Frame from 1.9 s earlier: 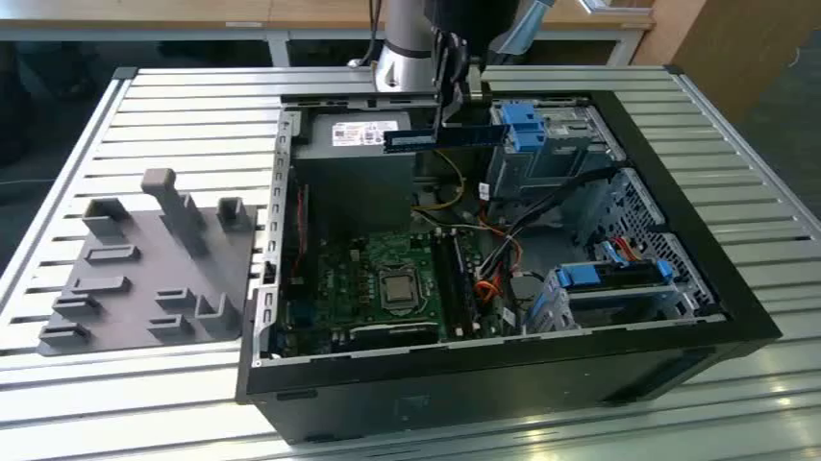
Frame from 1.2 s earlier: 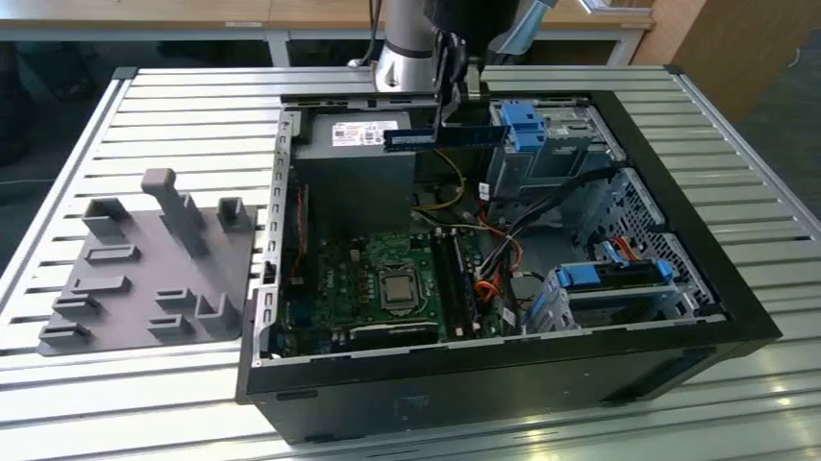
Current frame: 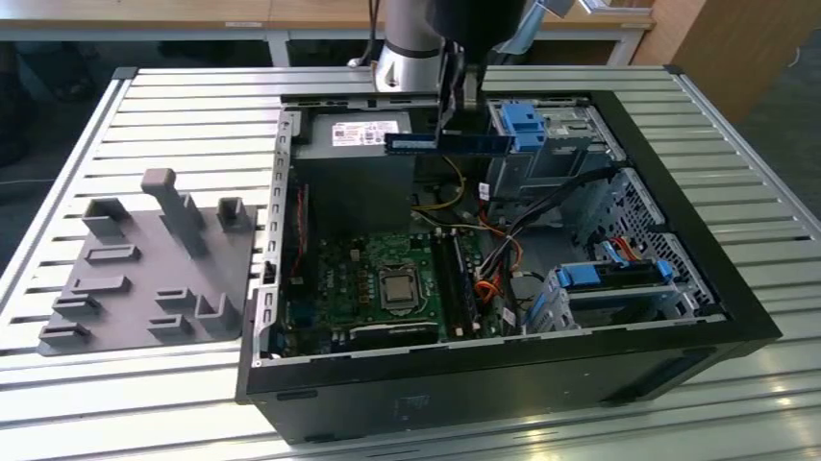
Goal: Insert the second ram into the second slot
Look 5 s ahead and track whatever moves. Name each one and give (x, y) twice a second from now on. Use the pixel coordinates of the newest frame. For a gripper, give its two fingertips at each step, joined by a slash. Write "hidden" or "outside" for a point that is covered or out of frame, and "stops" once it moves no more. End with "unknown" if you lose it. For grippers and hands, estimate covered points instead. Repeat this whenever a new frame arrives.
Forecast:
blue RAM stick: (449, 145) (452, 154) (453, 160) (454, 165) (455, 166) stops
gripper: (447, 142)/(448, 145) (450, 151)/(450, 154) (452, 161)/(452, 163) (453, 164)/(453, 166) stops

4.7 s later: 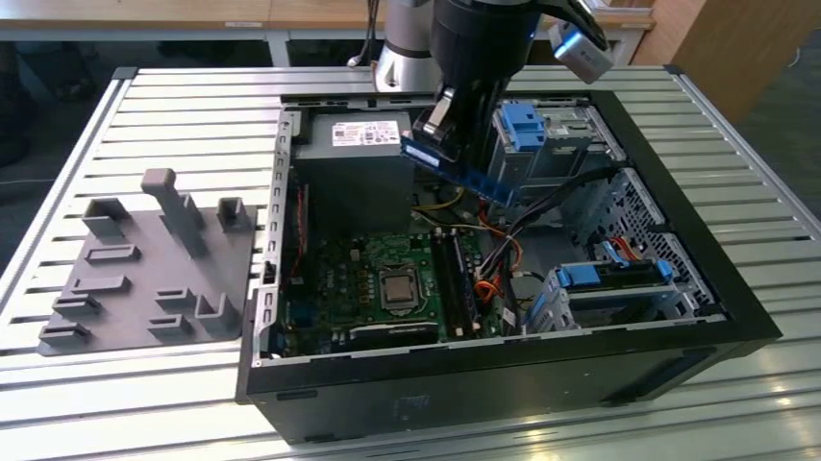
blue RAM stick: (458, 170) (458, 173) (459, 175) (459, 177) (459, 180) (459, 182) (459, 185) (459, 188) (459, 192) (459, 200) (459, 207)

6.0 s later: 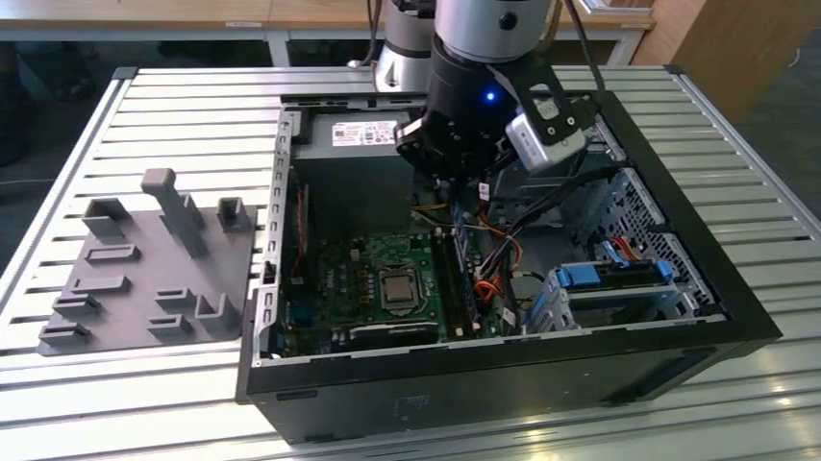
blue RAM stick: (459, 222) (460, 232) (460, 242) (460, 248) (460, 253) (460, 259) (459, 264) (459, 268) stops
gripper: (457, 199)/(454, 199) (457, 204)/(454, 204) (457, 214)/(454, 214) (457, 222)/(453, 222) (456, 227)/(453, 227) (455, 232)/(452, 232) (455, 239)/(452, 239) (455, 245)/(451, 245) (455, 248)/(452, 249) (454, 253)/(451, 253) (453, 257)/(450, 257)

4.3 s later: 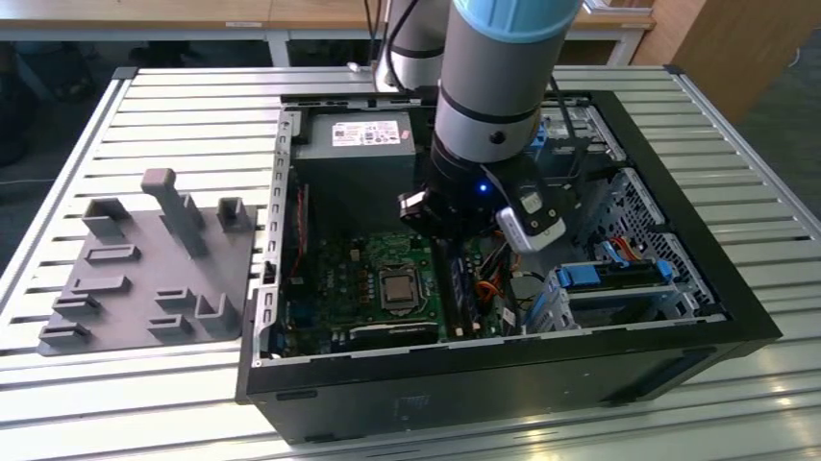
gripper: (455, 251)/(452, 251) (454, 255)/(451, 255) (453, 258)/(450, 258) (454, 262)/(451, 263) (454, 265)/(451, 265) stops

